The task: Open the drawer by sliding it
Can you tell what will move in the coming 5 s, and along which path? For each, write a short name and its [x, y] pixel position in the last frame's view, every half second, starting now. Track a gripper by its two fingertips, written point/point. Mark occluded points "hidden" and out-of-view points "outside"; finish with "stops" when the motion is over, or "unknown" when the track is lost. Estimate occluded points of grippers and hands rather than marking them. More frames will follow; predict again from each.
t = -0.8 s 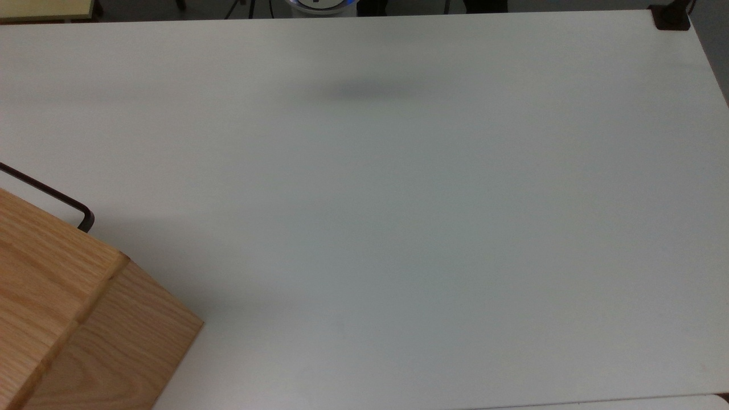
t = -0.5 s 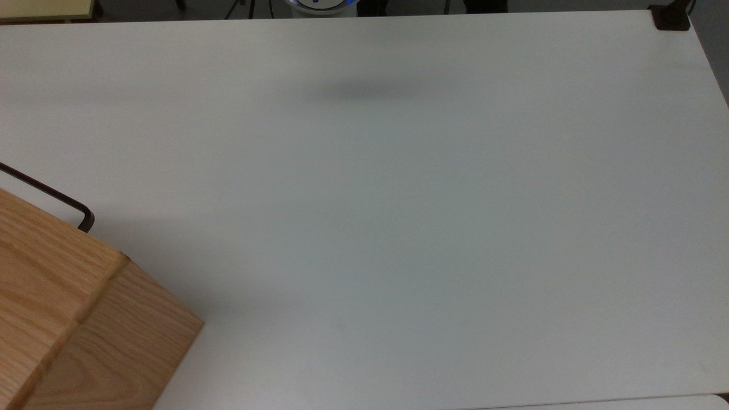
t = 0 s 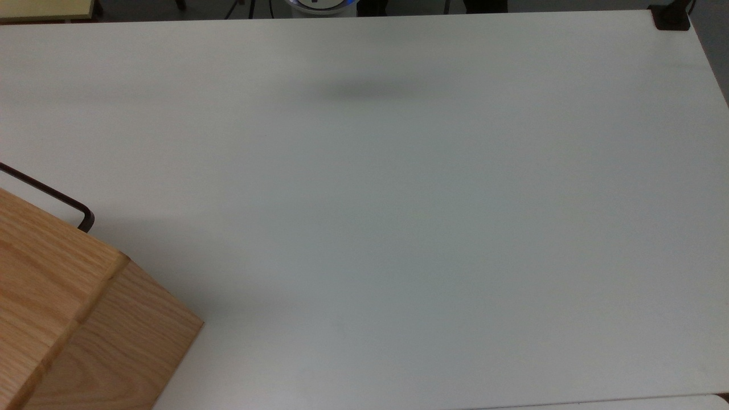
wooden drawer with black handle: [23, 289] [23, 289] [23, 289] [23, 289] [23, 289] [23, 289] [23, 289] [26, 284] [57, 236] [109, 176] [124, 162]
gripper: [245, 3]/[311, 1] [240, 3]/[306, 1] [231, 4]/[297, 3] [149, 82]/[219, 80] [34, 144]/[109, 134] [23, 178]/[83, 168] [40, 211]/[66, 206] [48, 209]/[60, 207] [92, 164]/[103, 162] [162, 111]/[171, 108] [185, 84]/[219, 70]

